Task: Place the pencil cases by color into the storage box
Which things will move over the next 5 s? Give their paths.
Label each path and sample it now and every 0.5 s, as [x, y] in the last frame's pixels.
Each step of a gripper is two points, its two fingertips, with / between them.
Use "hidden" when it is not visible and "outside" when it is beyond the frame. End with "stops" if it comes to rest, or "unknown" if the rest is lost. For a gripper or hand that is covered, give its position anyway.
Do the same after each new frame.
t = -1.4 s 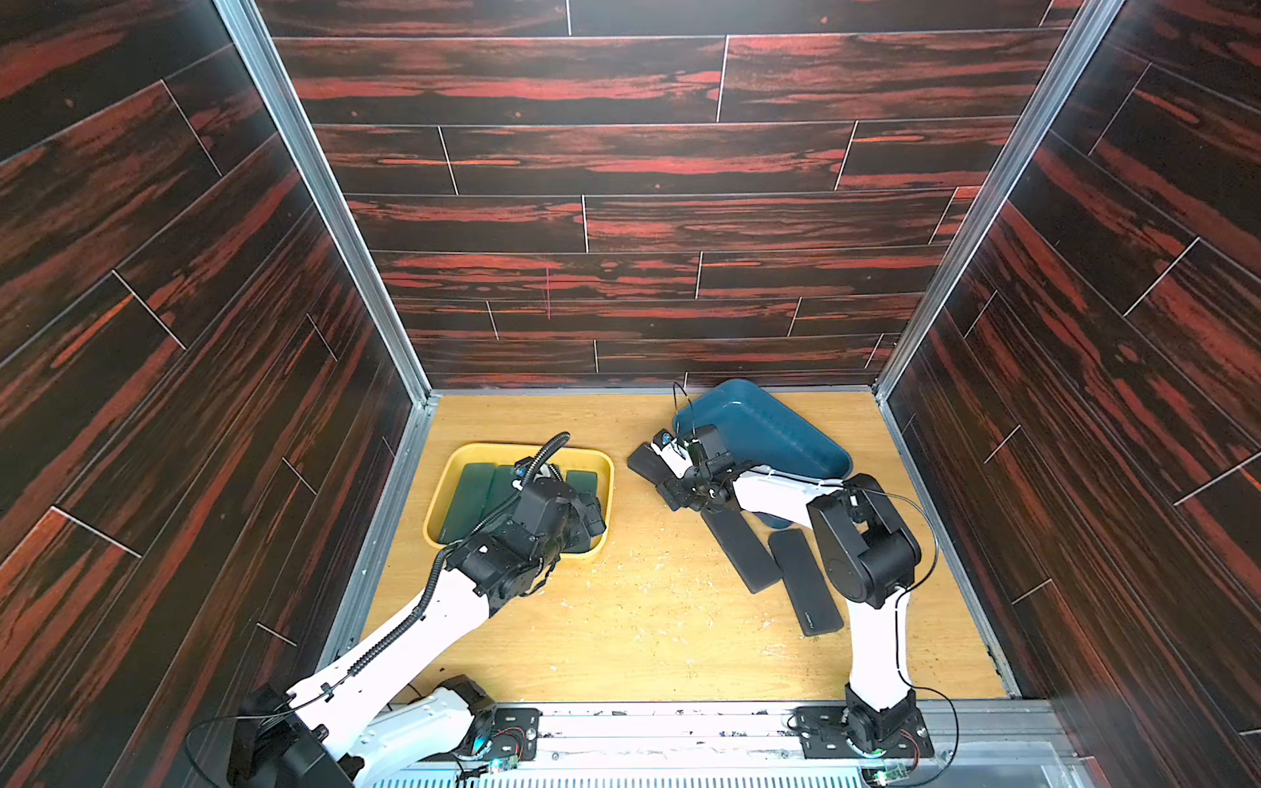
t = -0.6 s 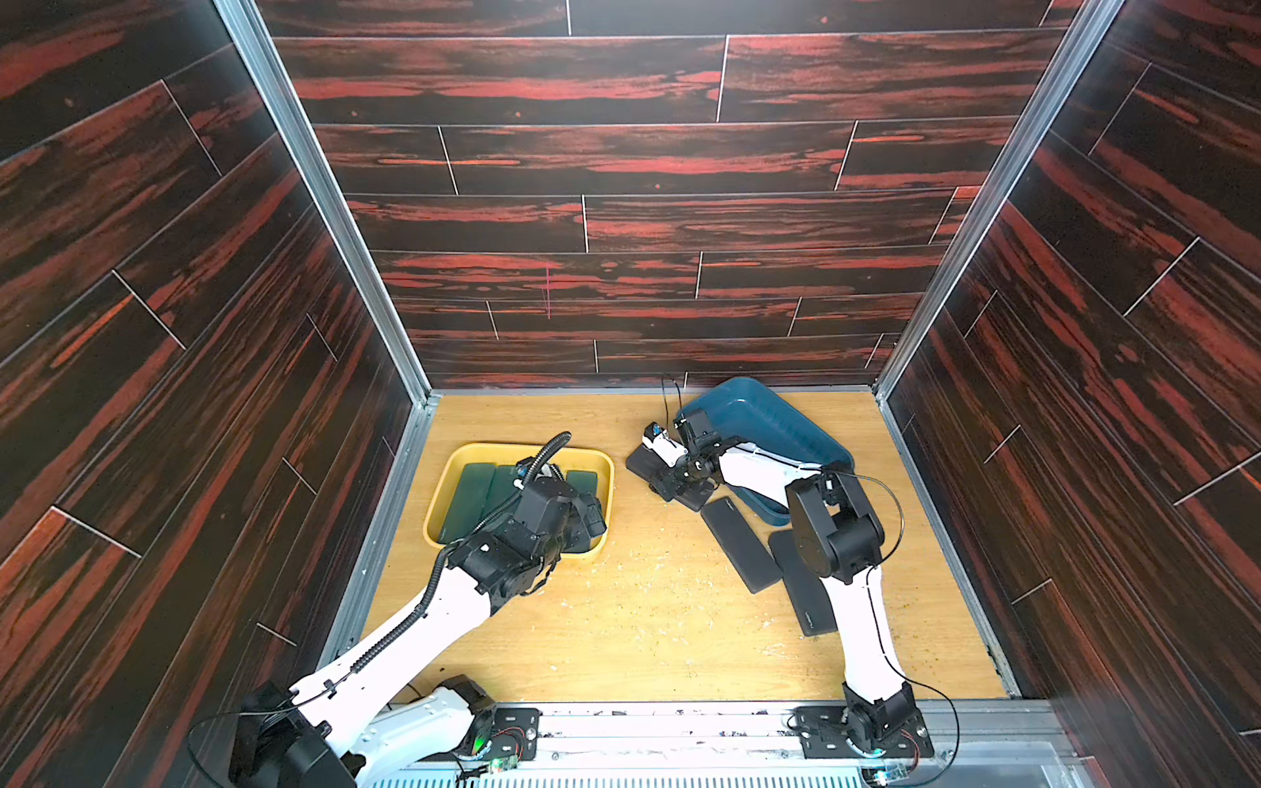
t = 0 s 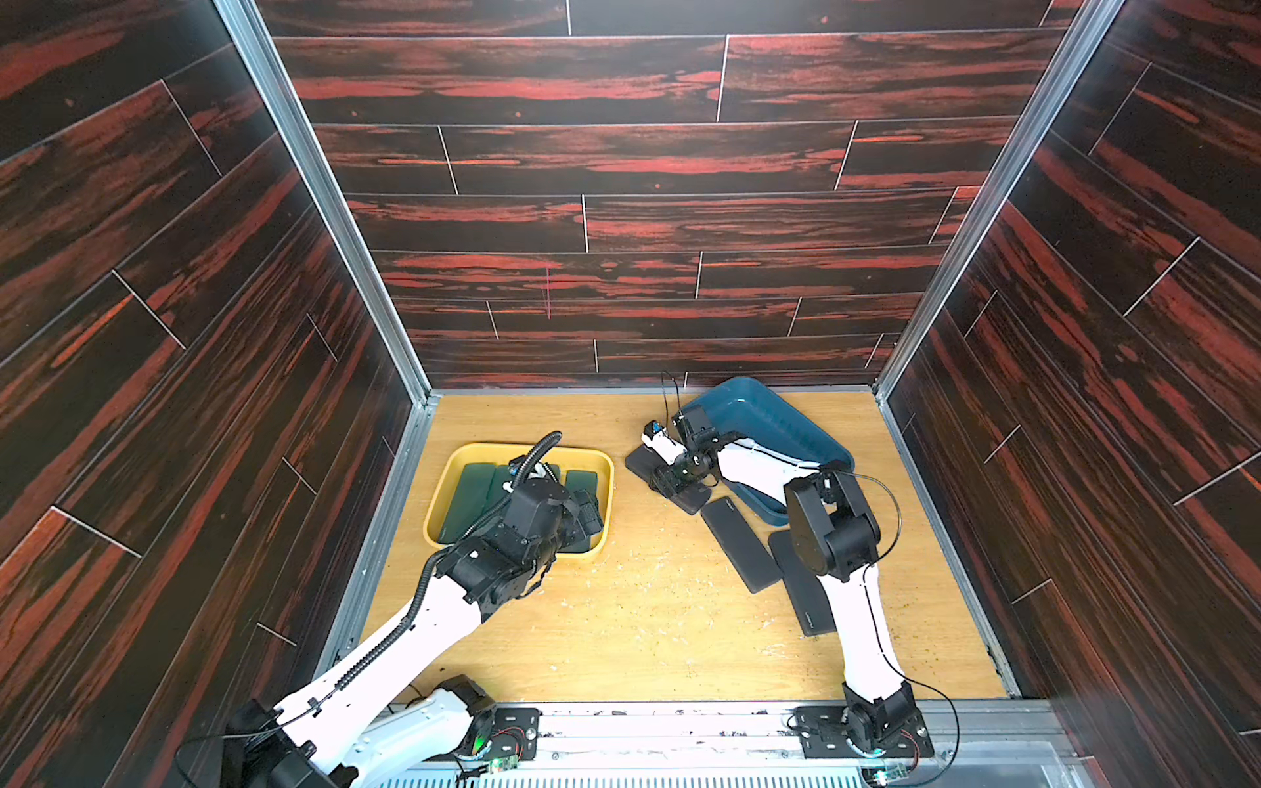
black pencil case: [668, 479] [694, 458] [720, 438] [743, 424] [753, 433] [761, 443] [772, 458] [792, 481] stops
robot's right gripper: [652, 485]/[673, 469] [648, 482]/[671, 470] [658, 452]/[684, 445] [731, 409]/[759, 420] [745, 412]/[769, 433] [751, 421]/[772, 445] [763, 445]/[783, 470] [778, 473]/[802, 495] [782, 479]/[808, 500] [781, 461]/[814, 485] [745, 437]/[781, 453]

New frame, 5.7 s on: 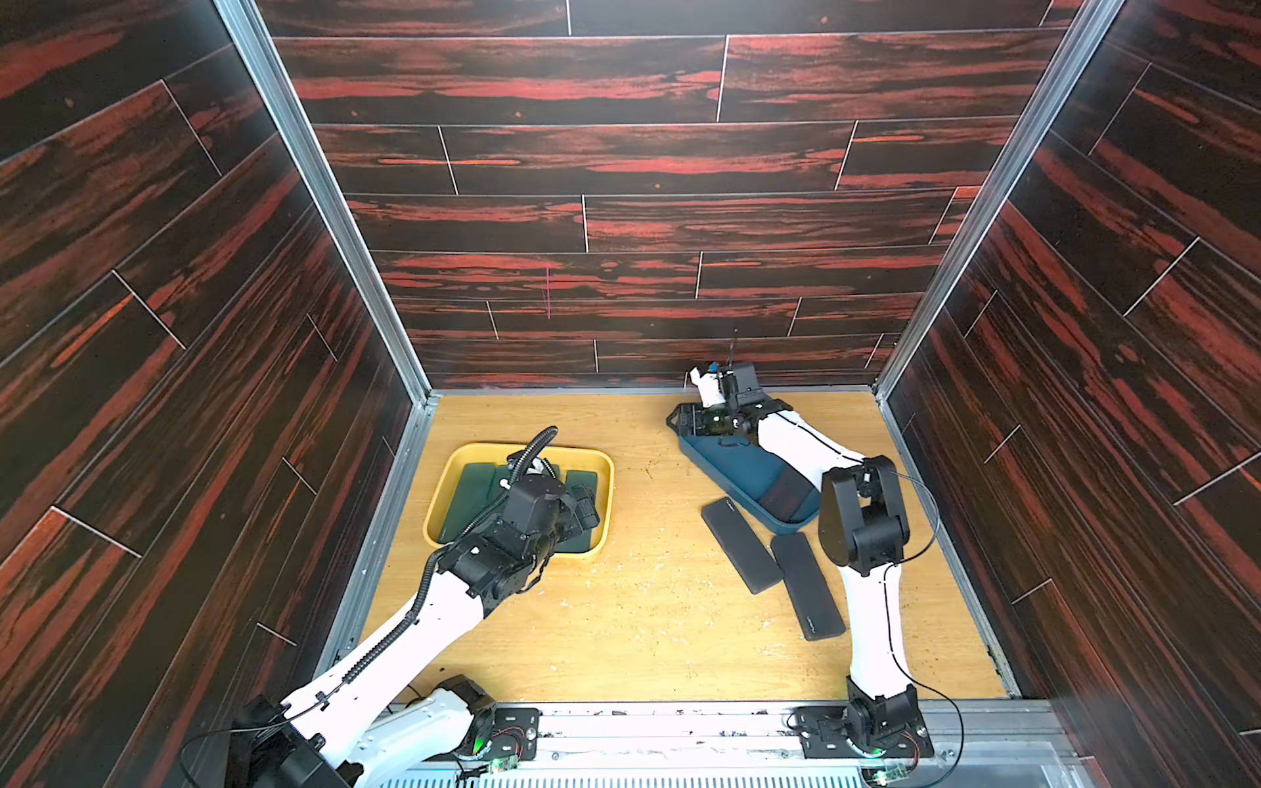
black pencil case: [792, 487] [790, 487] [787, 487] [778, 487] [768, 487] stops
black pencil case: [741, 544] [741, 544] [739, 545] [734, 554] [729, 564] stops
blue storage box: [764, 457] [763, 457] [758, 457] [745, 463] [729, 473] stops
robot's left gripper: [545, 511]/[590, 494] [541, 510]/[587, 492] [538, 509]/[585, 491] [538, 509]/[584, 491] [540, 507]/[586, 489] [551, 512]/[596, 497] [561, 509]/[607, 498] [578, 500]/[625, 502] stops
robot's right gripper: [668, 420]/[698, 419] [648, 440]/[676, 434] [649, 465]/[675, 458] [644, 491]/[666, 480] [656, 525]/[678, 511] [665, 509]/[692, 489] [678, 559]/[708, 532] [686, 584]/[716, 555] [691, 591]/[723, 563] [696, 589]/[728, 558] [703, 590]/[734, 562]

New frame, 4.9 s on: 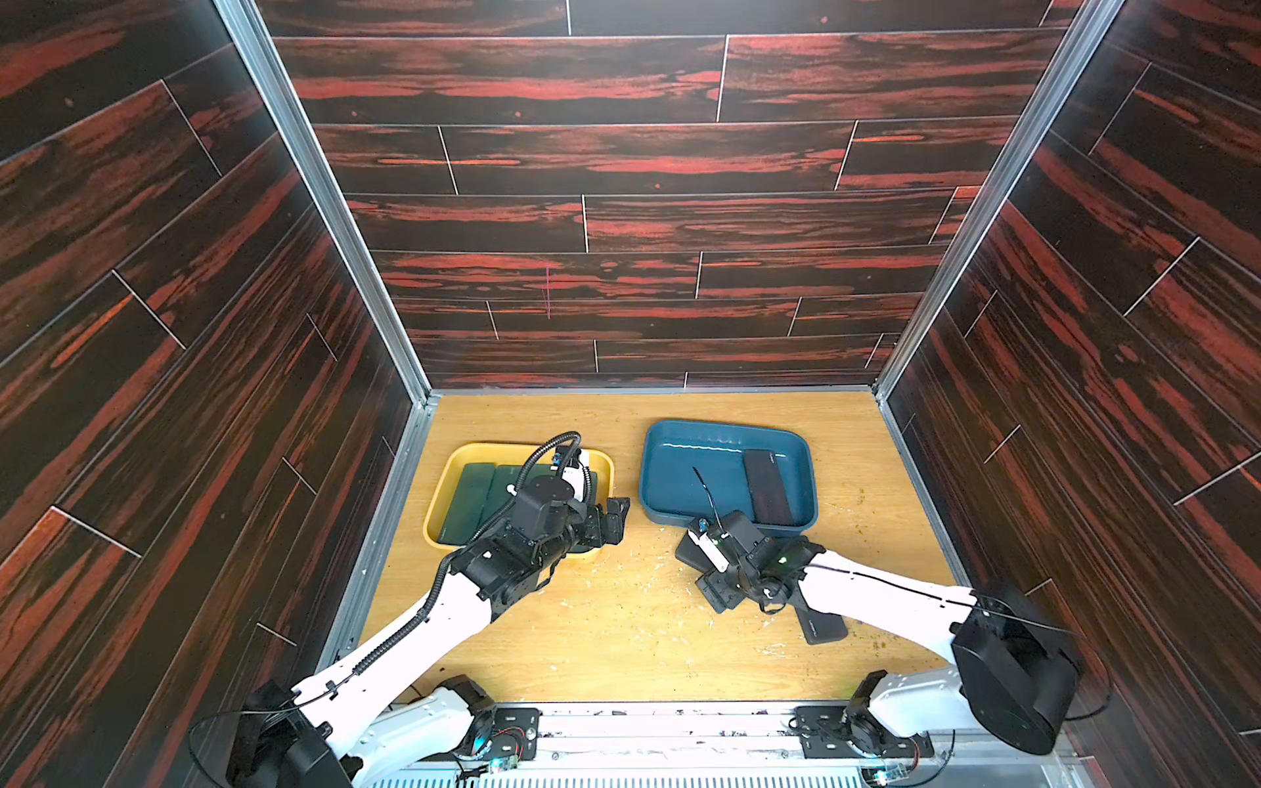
black pencil case: [727, 565] [727, 565] [719, 570] [712, 574] [703, 579] [697, 574] [693, 539] [700, 500] [719, 456] [728, 446] [731, 453]
robot's left gripper: [582, 497]/[628, 503] [592, 495]/[636, 498] [594, 494]/[638, 497] [594, 492]/[638, 494] [592, 491]/[636, 493] [582, 492]/[628, 493] [561, 486]/[609, 487] [543, 481]/[594, 481] [551, 498]/[599, 501] [565, 497]/[611, 502] [587, 505]/[631, 518]
robot's right gripper: [703, 589]/[734, 560] [707, 582]/[739, 555] [711, 577]/[742, 551] [701, 577]/[728, 553] [683, 584]/[707, 559] [675, 584]/[699, 559] [664, 553]/[691, 530] [686, 483]/[718, 471] [703, 440]/[737, 437] [712, 436]/[745, 436] [714, 443]/[747, 446]

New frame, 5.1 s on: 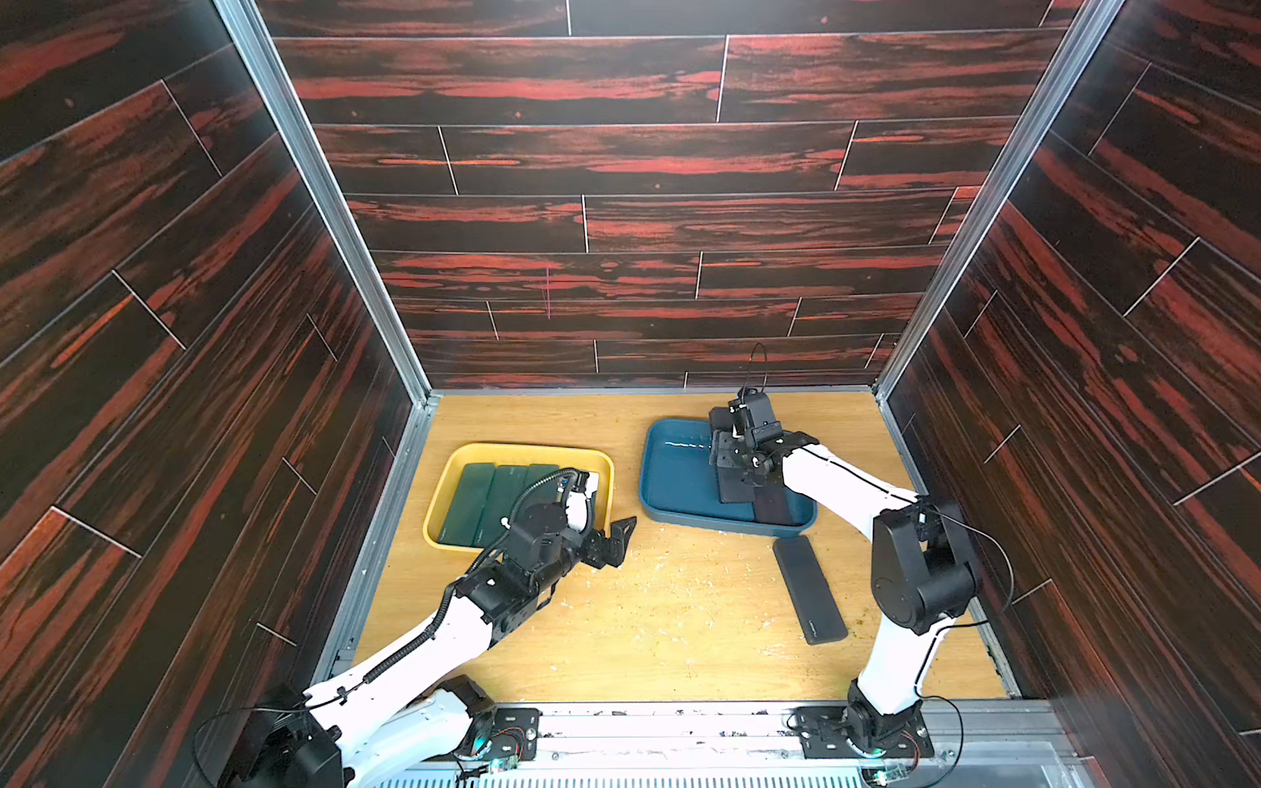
black pencil case: [731, 455] [733, 467] [733, 479] [733, 483] [733, 483] [733, 483] [733, 483] [733, 482] [731, 479] [729, 471] [729, 469]
robot's left gripper: [592, 506]/[635, 521] [605, 509]/[646, 533] [612, 509]/[652, 533] [614, 509]/[654, 532] [614, 511]/[655, 527] [623, 508]/[663, 517] [621, 518]/[663, 529] [624, 522]/[665, 534] [627, 521]/[668, 533] stops
robot's right gripper: [714, 445]/[747, 448] [713, 457]/[745, 459] [715, 468]/[747, 472] [717, 475]/[749, 478] [710, 458]/[751, 460] [755, 471]/[802, 475] [775, 531]/[823, 538] [758, 553]/[802, 559] [743, 533]/[785, 532] [742, 518]/[784, 513] [769, 537]/[814, 537]

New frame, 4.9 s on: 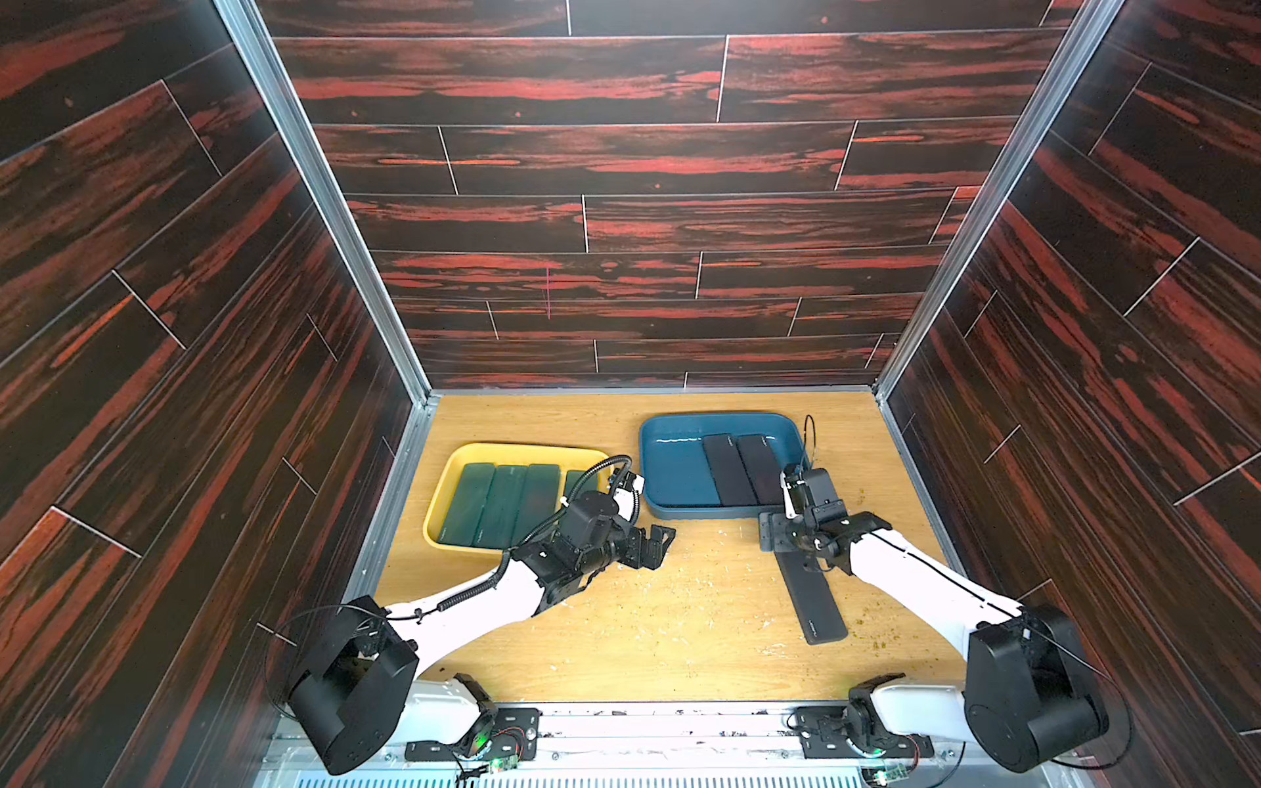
black pencil case: [810, 589] [810, 589] [810, 589] [804, 586] [795, 583] [777, 575] [750, 533] [723, 477] [709, 452] [700, 452] [696, 461]
robot's left gripper: [634, 520]/[675, 534] [641, 523]/[680, 537] [642, 521]/[681, 536] [641, 519]/[680, 534] [643, 516]/[682, 530] [643, 515]/[683, 528] [633, 505]/[675, 520] [626, 498]/[669, 519] [623, 494]/[666, 516] [606, 486]/[652, 501] [590, 488]/[637, 497]
robot's right gripper: [762, 529]/[807, 527] [775, 552]/[821, 553] [773, 559]/[816, 561] [773, 561]/[807, 562] [770, 554]/[805, 556] [746, 553]/[779, 550] [720, 508]/[752, 505] [697, 443]/[727, 439] [687, 418]/[718, 416] [680, 423]/[710, 420] [675, 431]/[705, 428]

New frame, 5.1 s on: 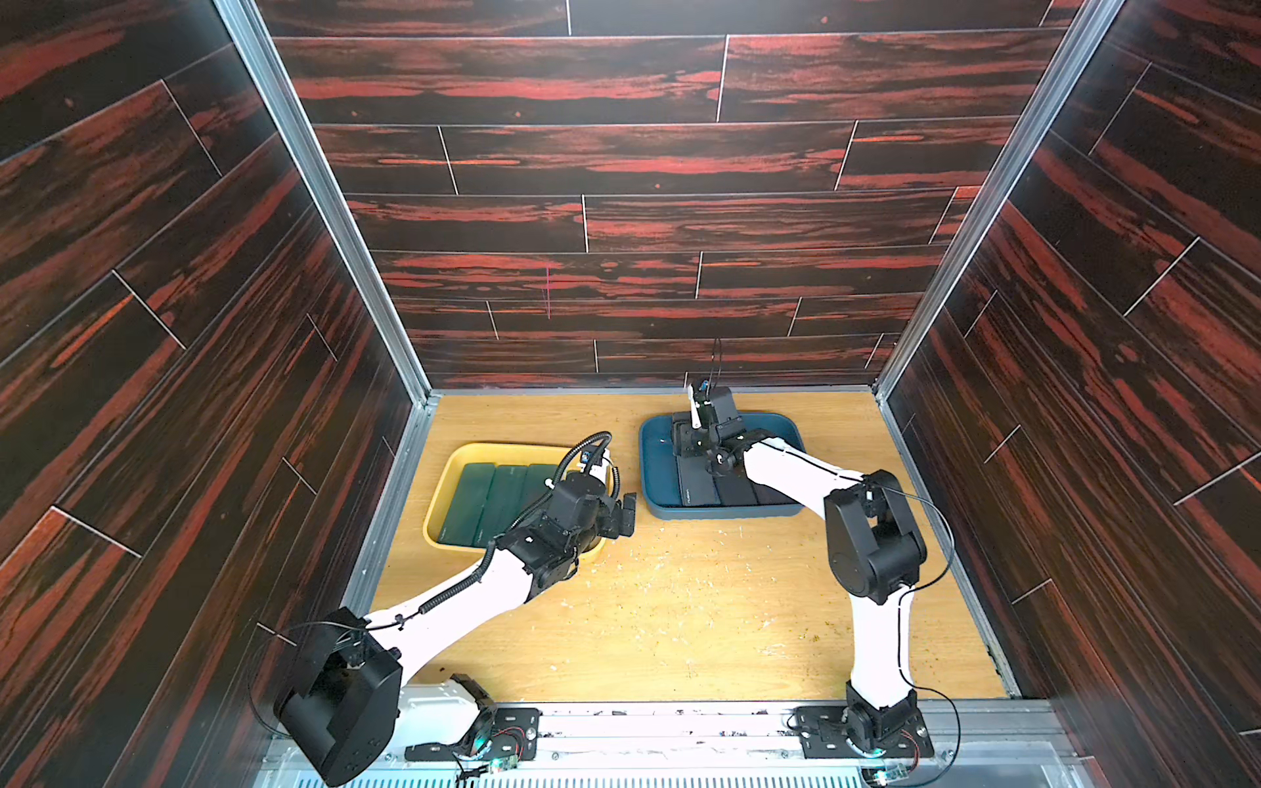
robot's left gripper: [588, 488]/[635, 497] [586, 489]/[632, 497] [584, 489]/[631, 495] [583, 488]/[629, 494] [582, 488]/[628, 493] [574, 496]/[621, 499] [556, 482]/[606, 480] [524, 443]/[581, 435] [467, 469]/[524, 460] [455, 489]/[504, 475] [450, 490]/[499, 475]
robot's right gripper: [673, 433]/[703, 430] [671, 436]/[700, 435] [667, 443]/[696, 442] [665, 449]/[694, 448] [661, 450]/[695, 449] [660, 439]/[697, 435] [691, 408]/[735, 399] [750, 404]/[807, 391] [791, 473]/[847, 465] [803, 484]/[854, 483] [812, 486]/[862, 489]

